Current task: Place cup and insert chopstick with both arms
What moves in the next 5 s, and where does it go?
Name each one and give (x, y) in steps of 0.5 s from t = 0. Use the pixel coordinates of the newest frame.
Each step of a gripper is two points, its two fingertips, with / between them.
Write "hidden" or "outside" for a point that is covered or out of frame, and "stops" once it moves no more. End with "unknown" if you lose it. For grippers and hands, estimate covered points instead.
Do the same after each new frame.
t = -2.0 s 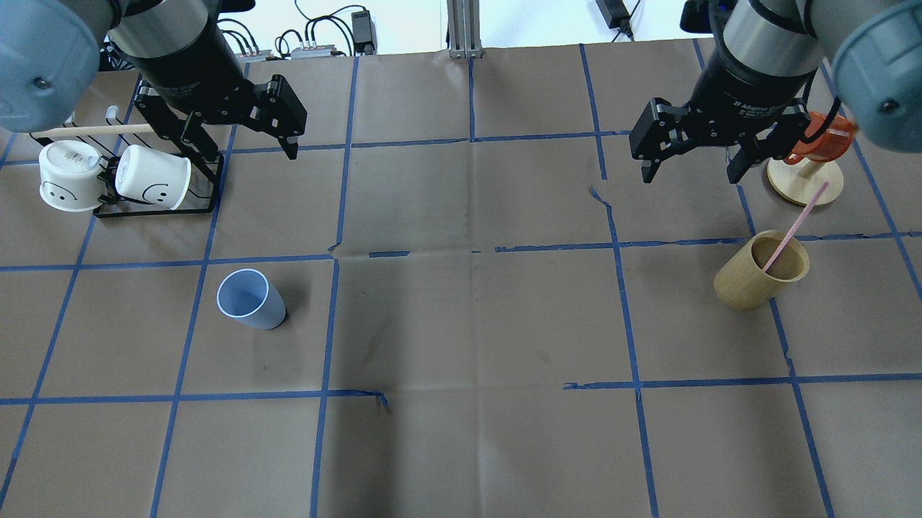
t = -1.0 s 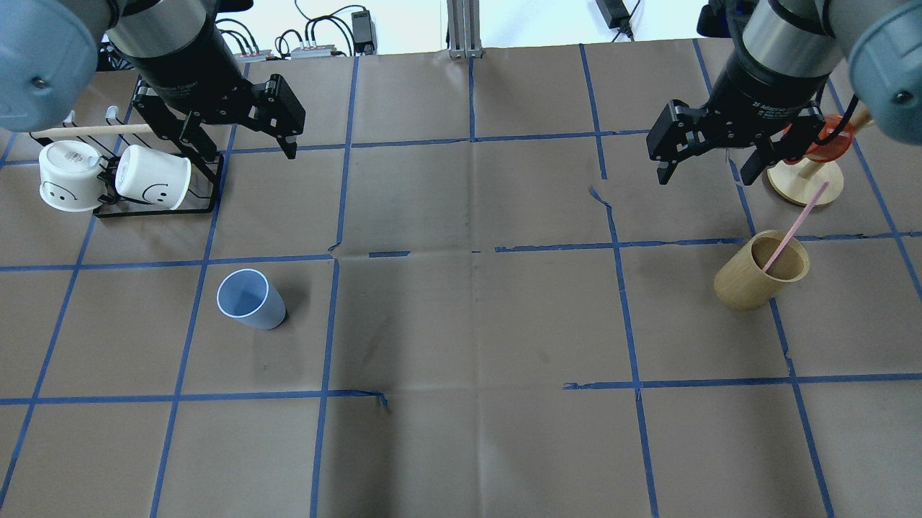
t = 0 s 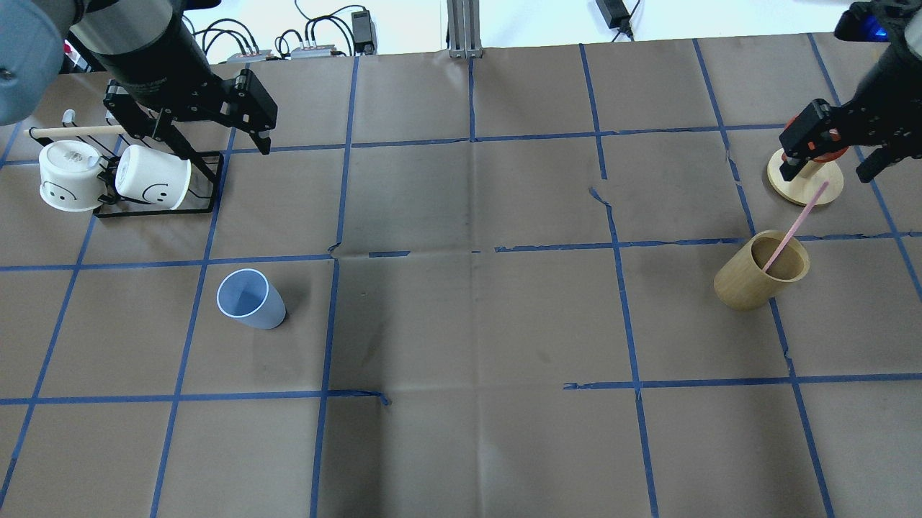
light blue cup: (252, 299) (252, 299) (252, 299) (252, 299) (252, 299) (252, 299) (255, 297) (273, 281) (291, 266) (353, 244) (429, 225)
pink chopstick: (785, 239) (785, 239) (785, 239) (785, 239) (785, 239) (785, 239) (785, 239) (786, 238) (786, 238) (802, 211) (808, 177)
robot's left gripper: (191, 154)/(265, 149) (151, 179)/(222, 174) (145, 218)/(208, 216) (169, 250)/(227, 249) (193, 282)/(247, 282) (204, 290)/(251, 290) (223, 291)/(240, 290) (230, 287)/(232, 287) (255, 267)/(257, 267) (323, 247)/(326, 246) (404, 229)/(407, 228)
robot's right gripper: (786, 175)/(857, 177) (814, 181)/(882, 193) (801, 180)/(867, 201) (794, 184)/(858, 206) (786, 185)/(846, 206) (788, 194)/(837, 210) (797, 203)/(822, 212) (807, 207)/(813, 209) (811, 201)/(817, 203) (839, 162)/(845, 164) (857, 119)/(865, 121)

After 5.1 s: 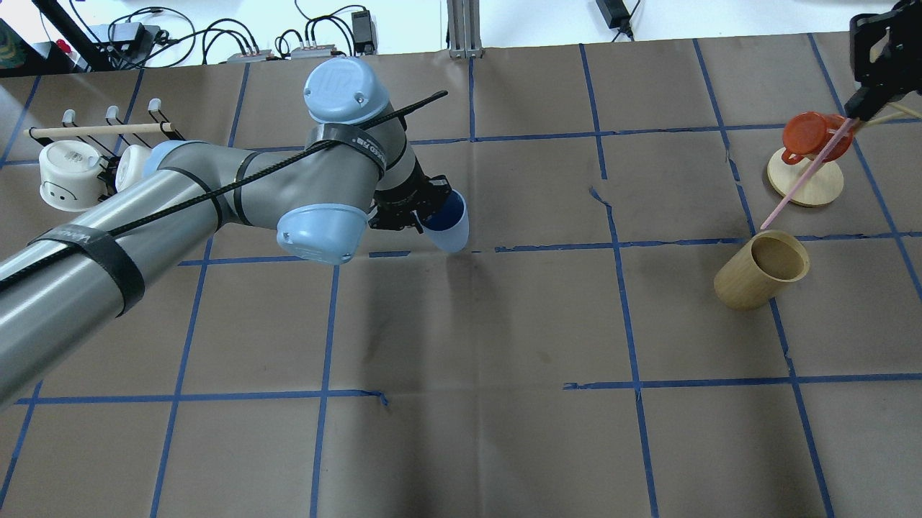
light blue cup: (445, 222) (459, 222) (467, 229) stops
pink chopstick: (810, 170) (788, 163) (757, 154) (720, 140) (670, 126) (594, 128) (542, 139) (510, 161) (500, 173) (494, 188) (491, 199)
robot's left gripper: (417, 226)/(420, 225) (433, 229)/(436, 228) (442, 235)/(447, 232) (417, 226)/(460, 203) (388, 189)/(441, 164) (328, 159)/(392, 141) (256, 156)/(329, 151) (239, 157)/(313, 151) (237, 158)/(311, 153) (231, 163)/(306, 157) (228, 162)/(304, 155)
robot's right gripper: (852, 115)/(860, 116) (829, 107)/(836, 108) (789, 97)/(797, 99) (777, 75)/(785, 78) (697, 71)/(705, 73) (610, 80)/(618, 83) (549, 108)/(556, 111) (519, 133)/(525, 135) (509, 141)/(515, 144) (505, 158)/(510, 161) (497, 154)/(507, 159)

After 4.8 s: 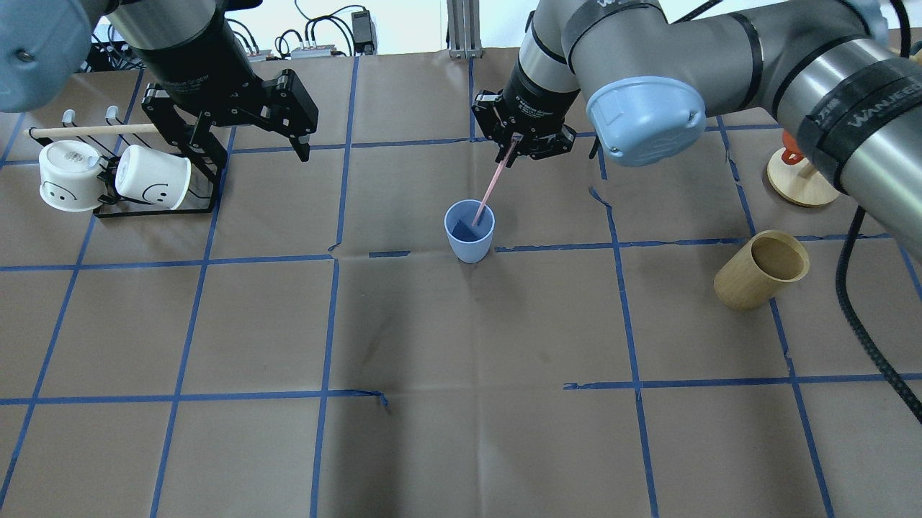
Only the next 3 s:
robot's right gripper: (502, 157)/(509, 160) (486, 148)/(507, 159) (487, 127)/(546, 151) (598, 135)/(670, 140) (649, 165)/(731, 165) (643, 177)/(725, 177) (620, 186)/(699, 187)

